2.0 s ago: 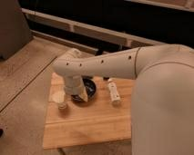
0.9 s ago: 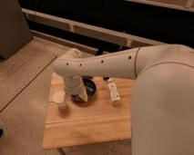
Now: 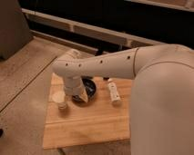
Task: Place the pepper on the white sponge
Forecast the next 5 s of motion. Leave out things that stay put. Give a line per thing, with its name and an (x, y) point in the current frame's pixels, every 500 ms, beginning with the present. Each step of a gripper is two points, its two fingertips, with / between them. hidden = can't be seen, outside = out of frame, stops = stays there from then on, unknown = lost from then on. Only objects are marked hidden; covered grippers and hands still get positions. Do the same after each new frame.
robot's right gripper: (66, 104)/(85, 101) (66, 104)/(85, 102) (65, 98)/(84, 94) (65, 95)/(84, 90) (74, 89)/(92, 84) (85, 74)/(101, 71) (85, 63)/(100, 65) (85, 62)/(100, 64) (77, 61)/(91, 62) (63, 64)/(77, 62) (55, 70)/(70, 67)

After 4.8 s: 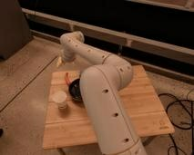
red chili pepper: (67, 79) (67, 79) (67, 79) (67, 79) (67, 79) (67, 79) (65, 77) (66, 73) (69, 69) (79, 71) (87, 72)
robot's right gripper: (56, 69)/(71, 67) (56, 70)/(70, 67) (50, 79)/(64, 74) (54, 75)/(68, 72) (54, 80)/(68, 78) (59, 85)/(69, 82) (65, 83)/(66, 83) (63, 74)/(64, 73) (70, 71)/(71, 71) (81, 72)/(82, 72) (83, 76)/(88, 76)

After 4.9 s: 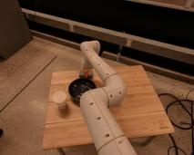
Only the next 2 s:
red chili pepper: (86, 72) (87, 72) (88, 73) (94, 74) (92, 73)
grayish-white sponge: (86, 74) (87, 74) (88, 74) (96, 75) (96, 75)
robot's right gripper: (84, 75)/(87, 75) (80, 76)/(93, 77) (79, 75)/(95, 77) (80, 75)/(95, 76) (77, 74)/(93, 75)

